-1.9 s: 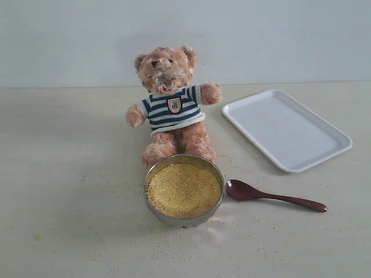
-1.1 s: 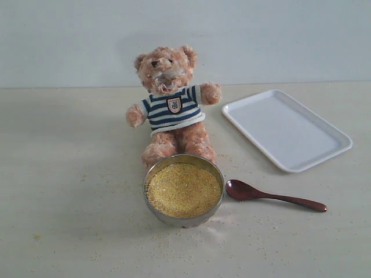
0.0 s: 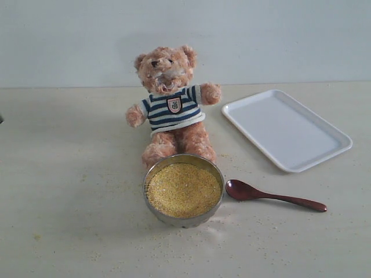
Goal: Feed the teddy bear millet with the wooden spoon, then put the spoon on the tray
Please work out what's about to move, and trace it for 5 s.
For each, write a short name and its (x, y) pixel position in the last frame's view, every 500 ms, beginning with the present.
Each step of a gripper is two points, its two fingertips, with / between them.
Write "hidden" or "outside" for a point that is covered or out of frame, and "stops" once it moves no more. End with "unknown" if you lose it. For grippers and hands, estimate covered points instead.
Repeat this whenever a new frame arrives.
robot's left gripper: (20, 120)/(36, 104) (126, 106)/(146, 94) (145, 100)/(170, 88) (143, 93)/(171, 86) (156, 113)/(183, 107) (157, 120)/(183, 115) (164, 129)/(188, 122) (168, 123)/(192, 116) (169, 126)/(193, 116) (170, 122)/(194, 112) (182, 125)/(207, 117)

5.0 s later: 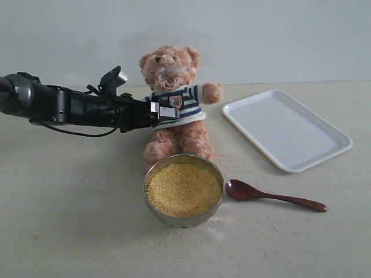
teddy bear in striped sweater: (176, 107) (179, 107) (182, 108) (163, 95) (138, 79) (113, 63) (107, 63) (96, 76) (76, 121) (63, 177) (58, 195)
robot's left gripper: (182, 125)/(207, 117) (186, 118)/(212, 112) (191, 122)/(217, 116) (199, 122)/(208, 119) (168, 105)/(172, 104) (134, 74)/(136, 70) (133, 71)/(135, 66) (121, 83)/(123, 79) (97, 120)/(99, 115) (68, 179)/(72, 175) (63, 186)/(67, 182)

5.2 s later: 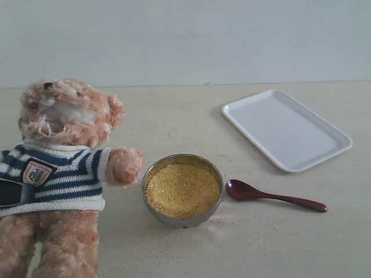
robot's right gripper: outside outside outside outside (322, 203)/(335, 161) (299, 213)/(304, 177) (302, 207)/(304, 178) (302, 213)/(303, 184) (300, 218)/(302, 190) (305, 217)/(309, 190) (305, 215)/(308, 200)

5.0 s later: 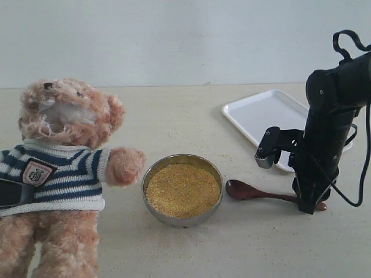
dark red wooden spoon: (272, 196) (281, 183) (290, 171) (254, 159) (220, 158) hidden hidden hidden (213, 189) (220, 187) (219, 173)
robot's right gripper: (305, 215)/(308, 200) (299, 197)/(302, 190) (306, 189)/(310, 181) (305, 173)/(307, 161) (252, 174)/(252, 163) (254, 170)/(253, 159) (253, 172)/(251, 161) (242, 181)/(240, 171) (238, 200)/(237, 189) (253, 196)/(253, 184) (259, 197)/(261, 186)

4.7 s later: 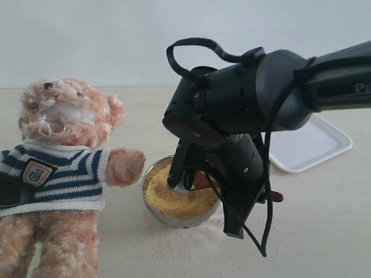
dark red wooden spoon: (225, 186) (215, 165) (197, 137) (168, 129) (138, 145) (118, 130) (113, 124) (114, 121) (116, 117) hidden hidden
robot's right gripper: (260, 203)/(262, 192) (257, 196)/(259, 185) (228, 162)/(233, 151) (214, 155)/(219, 145) (181, 184)/(186, 171) (165, 165)/(171, 153) (170, 162)/(174, 150) (156, 147)/(159, 135) (155, 118)/(155, 105) (156, 121)/(155, 108) (160, 110)/(160, 97)

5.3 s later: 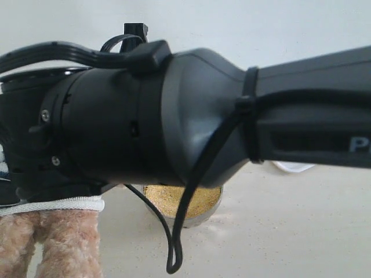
dark red wooden spoon: hidden hidden hidden (198, 73) (233, 159) hidden hidden hidden hidden (219, 180) (214, 175)
robot's right gripper: (159, 108)/(159, 95) (167, 112)/(167, 98) (172, 109)/(173, 95) (243, 108)/(249, 96) (266, 165)/(265, 154) (251, 161)/(248, 151) (247, 171)/(243, 161) (246, 184)/(243, 173) (251, 195)/(250, 183) (261, 192)/(261, 180) (252, 201)/(254, 190)

